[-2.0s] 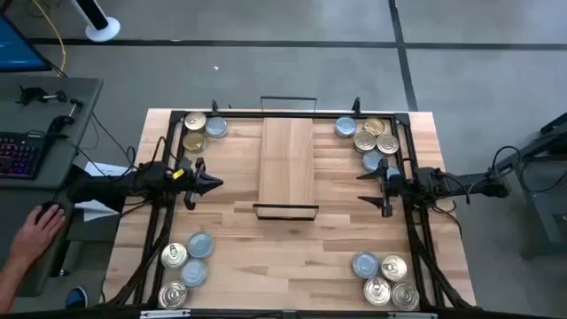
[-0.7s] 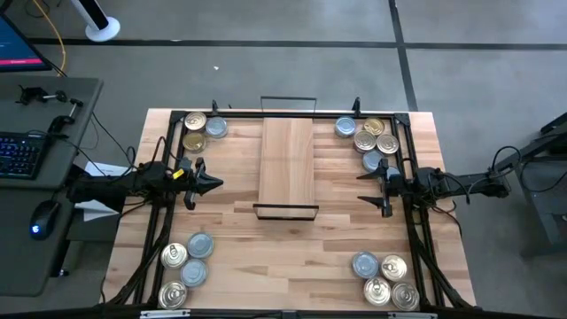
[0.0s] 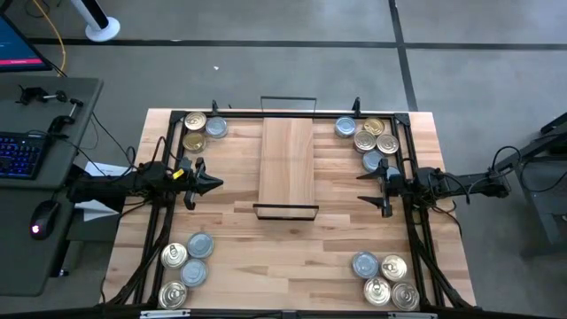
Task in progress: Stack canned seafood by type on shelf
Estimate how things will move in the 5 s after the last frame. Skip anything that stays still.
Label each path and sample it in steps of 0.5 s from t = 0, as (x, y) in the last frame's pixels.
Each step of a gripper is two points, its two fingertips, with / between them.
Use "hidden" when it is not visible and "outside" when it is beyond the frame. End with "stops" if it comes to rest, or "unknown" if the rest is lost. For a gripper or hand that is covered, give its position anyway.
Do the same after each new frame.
robot's left gripper: (223, 183)/(223, 183) (223, 183)/(223, 183) (223, 183)/(223, 183) (223, 183)/(223, 183) (223, 183)/(223, 183) (223, 183)/(223, 183) (222, 179)/(222, 179) (226, 166)/(226, 166) (243, 186)/(243, 186) (212, 186)/(212, 186) (221, 194)/(221, 194)
robot's right gripper: (357, 196)/(356, 179) (357, 196)/(356, 179) (357, 196)/(356, 179) (377, 180)/(371, 164) (344, 172)/(344, 159) (319, 167)/(328, 158) (368, 177)/(369, 177) (383, 171)/(383, 171) (387, 178)/(387, 178) (366, 185)/(366, 185) (363, 200)/(363, 200)

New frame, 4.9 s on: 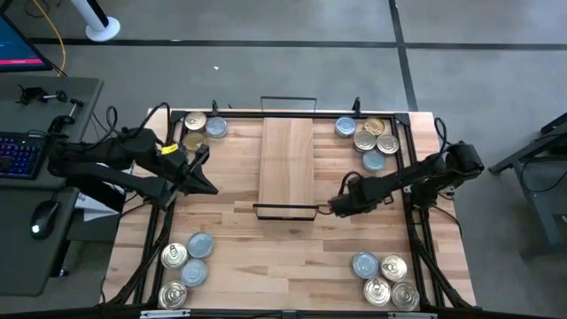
blue-lidded seafood can: hidden hidden hidden hidden (321, 256) (293, 269) (287, 271) (286, 271) (282, 272) (274, 261) (272, 252)
robot's left gripper: (219, 193)/(219, 193) (247, 215)/(247, 215) (255, 242)/(255, 242) (238, 245)/(238, 245) (223, 282)/(223, 282) (244, 270)/(244, 270) (270, 272)/(270, 272) (279, 272)/(279, 272) (272, 270)/(272, 270) (265, 262)/(265, 262) (239, 253)/(239, 253)
robot's right gripper: (363, 204)/(363, 204) (366, 185)/(366, 185) (370, 188)/(370, 188) (352, 222)/(352, 222) (320, 256)/(320, 256) (293, 261)/(293, 261) (311, 286)/(311, 286) (302, 276)/(302, 276) (290, 278)/(290, 278) (275, 268)/(275, 268) (278, 263)/(279, 260)

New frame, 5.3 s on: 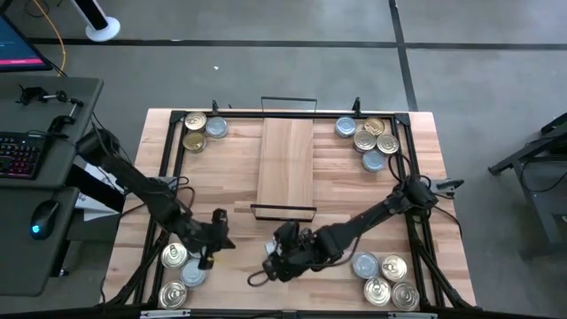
robot's left gripper: (234, 247)/(234, 247) (234, 247)/(234, 247) (234, 247)/(234, 247) (236, 244)/(236, 244) (239, 241)/(239, 241) (257, 263)/(257, 263) (266, 274)/(266, 274) (267, 280)/(267, 280) (238, 265)/(238, 265) (222, 278)/(222, 278) (208, 267)/(208, 267)
robot's right gripper: (270, 256)/(281, 247) (275, 260)/(287, 253) (275, 269)/(287, 261) (275, 268)/(286, 259) (272, 261)/(284, 252) (272, 264)/(283, 254) (275, 264)/(286, 255) (276, 270)/(284, 257) (273, 261)/(280, 247) (274, 264)/(278, 249) (280, 267)/(281, 260)

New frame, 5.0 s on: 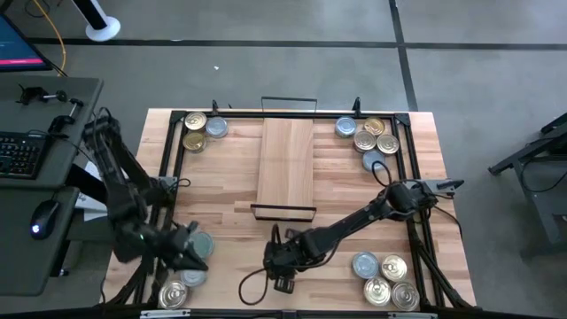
blue-lidded seafood can: hidden hidden (341, 215) (323, 148) (299, 131) (287, 129) (289, 130) (291, 130) (288, 131) stops
robot's left gripper: (208, 267)/(208, 267) (226, 218)/(226, 218) (229, 175)/(229, 175) (254, 138)/(254, 138) (261, 123)/(261, 123) (256, 123)/(256, 123) (253, 124)/(253, 124) stops
robot's right gripper: (280, 267)/(281, 260) (304, 268)/(306, 260) (341, 209)/(346, 203) (318, 139)/(321, 140) (293, 123)/(296, 125) (286, 122)/(290, 125) (287, 126)/(293, 129) (287, 120)/(294, 122) (296, 127)/(303, 125) (302, 135)/(302, 135) (298, 137)/(298, 137)

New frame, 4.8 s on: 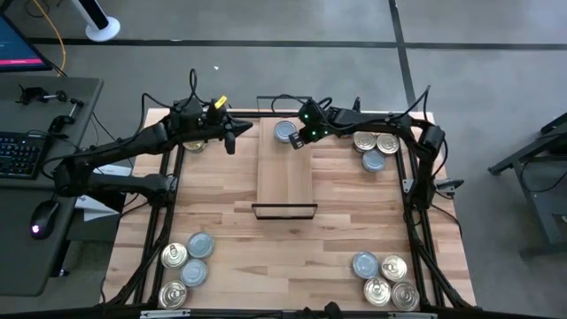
blue-lidded seafood can: (373, 160) (373, 160) (373, 160) (373, 160) (373, 160) (373, 161) (363, 180) (348, 216) (325, 243) (298, 263) (298, 262)
robot's left gripper: (252, 124)/(252, 124) (252, 124)/(252, 124) (251, 125)/(251, 125) (252, 125)/(252, 125) (283, 137)/(283, 137) (279, 181)/(279, 181) (241, 229)/(241, 229) (229, 262)/(229, 262) (253, 279)/(253, 279) (270, 272)/(270, 272) (291, 258)/(291, 258)
robot's right gripper: (300, 137)/(300, 137) (297, 138)/(297, 138) (297, 138)/(297, 138) (328, 147)/(328, 147) (368, 159)/(368, 159) (373, 159)/(373, 159) (363, 182)/(363, 182) (352, 217)/(352, 217) (327, 246)/(327, 246) (298, 263)/(298, 263) (322, 267)/(322, 267)

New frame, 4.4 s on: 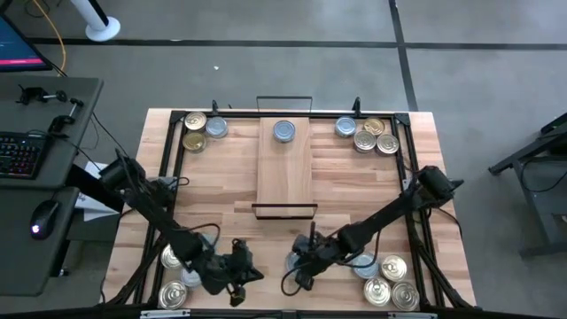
robot's left gripper: (264, 276)/(264, 276) (290, 261)/(290, 261) (287, 264)/(287, 264) (290, 262)/(290, 262) (286, 263)/(286, 263) (285, 263)/(285, 263) (284, 264)/(284, 264) (287, 267)/(287, 267) (292, 268)/(292, 269) (296, 267)/(296, 267) (283, 272)/(283, 272)
robot's right gripper: (295, 265)/(295, 265) (323, 263)/(323, 263) (317, 264)/(317, 264) (316, 263)/(316, 263) (307, 270)/(307, 270) (298, 272)/(298, 272) (291, 268)/(291, 268) (312, 265)/(312, 265) (300, 252)/(300, 252) (295, 249)/(295, 249) (305, 261)/(305, 261)

